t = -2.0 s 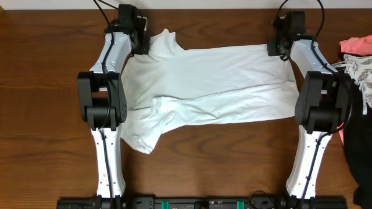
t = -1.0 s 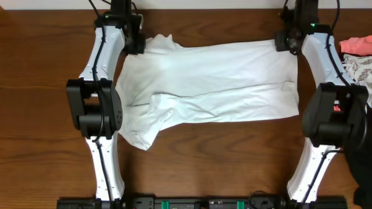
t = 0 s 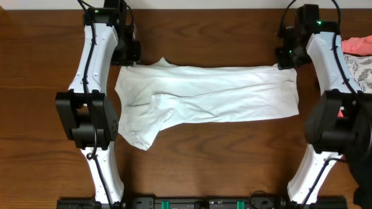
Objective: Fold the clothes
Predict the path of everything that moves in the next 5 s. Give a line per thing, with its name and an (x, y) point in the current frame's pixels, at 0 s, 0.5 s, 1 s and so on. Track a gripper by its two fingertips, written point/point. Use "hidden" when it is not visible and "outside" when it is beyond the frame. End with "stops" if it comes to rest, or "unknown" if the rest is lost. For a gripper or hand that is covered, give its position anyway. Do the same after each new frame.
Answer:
white T-shirt: (199, 96) (199, 101) (199, 103) stops
robot's left gripper: (131, 65)/(131, 65) (129, 77)/(130, 77) (131, 85)/(132, 84) (131, 91)/(132, 91) (133, 92)/(133, 92) (131, 78)/(140, 76) (129, 77)/(147, 74) (126, 78)/(144, 76) (128, 84)/(143, 82) (135, 84)/(136, 84) (128, 85)/(129, 85)
robot's right gripper: (283, 65)/(283, 65) (287, 72)/(287, 72) (285, 86)/(285, 86) (285, 101)/(285, 101) (274, 106)/(291, 106) (266, 88)/(282, 88) (253, 87)/(268, 86) (253, 99)/(267, 98) (253, 99)/(267, 98) (255, 99)/(267, 98) (257, 100)/(267, 99)

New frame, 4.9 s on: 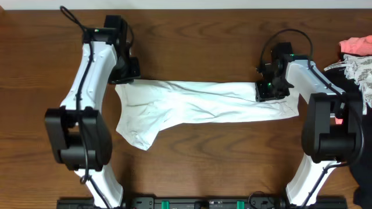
robot's left gripper: (129, 82)/(129, 82) (127, 95)/(128, 94) (130, 115)/(130, 115) (121, 124)/(141, 121) (119, 104)/(141, 100) (153, 101)/(171, 98) (160, 111)/(177, 109) (147, 94)/(168, 90) (133, 123)/(155, 122) (137, 131)/(160, 136) (133, 133)/(156, 139)

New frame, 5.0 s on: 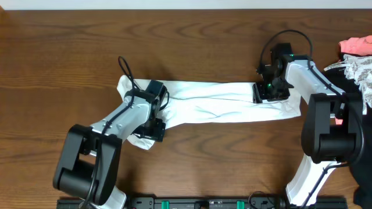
robot's left gripper: (133, 133)/(156, 139) (131, 141)/(151, 146) (143, 141)/(145, 141) (140, 136)/(142, 136) (139, 122)/(149, 125) (144, 132)/(151, 135) (145, 137)/(152, 139) (146, 142)/(149, 143) (148, 139)/(148, 140) (146, 128)/(147, 128) (144, 125)/(144, 125)

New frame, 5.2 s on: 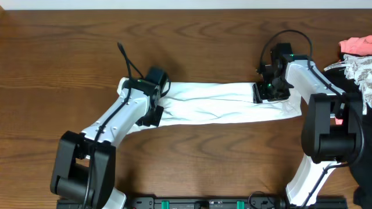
robot's left gripper: (144, 120)/(145, 120) (141, 112)/(143, 113) (141, 105)/(143, 106) (137, 88)/(138, 88) (147, 127)/(150, 128) (143, 138)/(153, 140) (145, 141)/(151, 142) (146, 138)/(152, 140) (146, 141)/(147, 141) (141, 121)/(144, 122) (138, 113)/(141, 113)

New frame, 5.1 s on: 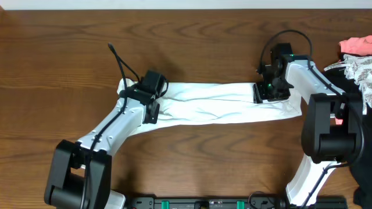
robot's left gripper: (138, 113)/(141, 114) (140, 110)/(142, 110) (130, 101)/(132, 101) (137, 111)/(139, 110) (144, 139)/(146, 139) (143, 132)/(145, 132) (142, 126)/(145, 126) (142, 124)/(144, 124) (138, 117)/(141, 118) (133, 116)/(136, 116) (133, 107)/(136, 107)

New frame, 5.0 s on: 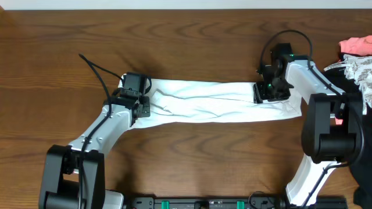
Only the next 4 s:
robot's left gripper: (133, 107)/(136, 107) (133, 108)/(139, 108) (131, 95)/(138, 95) (135, 98)/(143, 98) (141, 104)/(149, 104) (138, 92)/(147, 92) (135, 97)/(150, 96) stops
robot's right gripper: (256, 102)/(271, 100) (256, 102)/(271, 100) (256, 102)/(271, 100) (256, 102)/(271, 100) (257, 102)/(271, 100) (265, 87)/(289, 87) (294, 87)/(321, 96) (282, 97)/(303, 105) (288, 102)/(292, 103)

